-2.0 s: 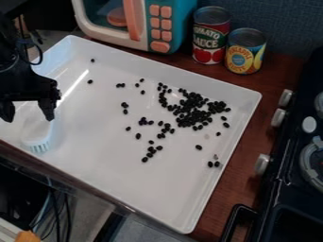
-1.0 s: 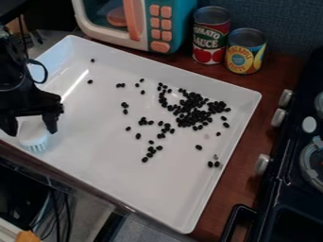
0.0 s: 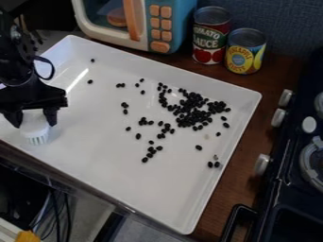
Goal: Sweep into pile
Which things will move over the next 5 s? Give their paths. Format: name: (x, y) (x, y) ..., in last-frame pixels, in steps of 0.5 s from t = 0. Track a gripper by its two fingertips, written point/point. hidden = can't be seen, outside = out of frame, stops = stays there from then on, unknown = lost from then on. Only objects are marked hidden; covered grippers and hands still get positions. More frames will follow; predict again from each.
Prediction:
white scrub brush: (37, 120) (54, 120) (74, 121) (98, 122) (123, 122) (147, 121) (171, 118) (191, 115) (200, 111) (207, 100) (181, 91)
white tray: (124, 124) (135, 124) (142, 125) stops
black beans: (181, 114) (193, 115) (200, 115) (201, 115) (201, 115) (203, 115) (206, 114) (209, 114) (211, 113) (214, 113) (215, 113)
black robot gripper: (18, 127)/(53, 126) (36, 129)/(71, 127) (56, 130)/(91, 128) (81, 131)/(116, 129) (106, 132)/(140, 130) (130, 131)/(164, 129) (154, 129)/(189, 127) (175, 127)/(210, 123) (185, 120)/(218, 114) (191, 110)/(226, 104) (163, 101)/(200, 92)

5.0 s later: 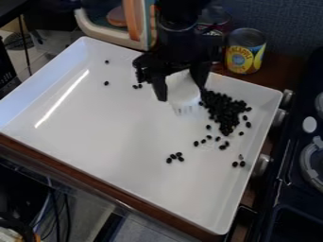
white scrub brush: (181, 91) (169, 131) (166, 169) (172, 174) (184, 157) (202, 138) (219, 126) (218, 122) (202, 98) (138, 81) (105, 73)
black beans: (215, 113) (215, 113) (215, 113) (216, 112) (217, 111) (218, 109) stops
black robot gripper: (163, 101)/(200, 92) (150, 143)/(188, 130) (148, 181)/(186, 168) (156, 188)/(192, 174) (170, 173)/(203, 159) (197, 158)/(225, 142) (216, 146)/(241, 127) (215, 141)/(240, 122) (195, 115)/(226, 96) (121, 92)/(158, 83) (88, 78)/(122, 76)

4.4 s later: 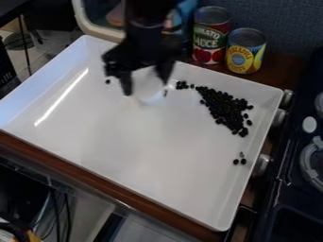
white scrub brush: (145, 83) (111, 75) (78, 67) (71, 65) (78, 67) (86, 71) (97, 75) (124, 83) (149, 90) (172, 98) (196, 105)
black beans: (220, 108) (220, 108) (220, 108) (220, 108) (220, 108) (220, 108) (220, 108) (220, 108) (223, 109) (226, 110) (230, 111)
black robot gripper: (128, 95)/(165, 84) (95, 81)/(129, 78) (62, 66)/(94, 71) (55, 62)/(87, 69) (62, 63)/(93, 72) (71, 66)/(101, 77) (82, 69)/(112, 83) (109, 78)/(139, 92) (133, 85)/(164, 99) (157, 93)/(189, 104) (180, 100)/(215, 110)

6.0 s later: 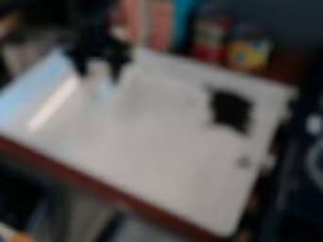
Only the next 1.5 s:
white scrub brush: (99, 81) (83, 88) (66, 95) (53, 100)
black robot gripper: (82, 77)/(115, 82) (60, 72)/(97, 75) (38, 67)/(78, 68) (20, 63)/(63, 63)

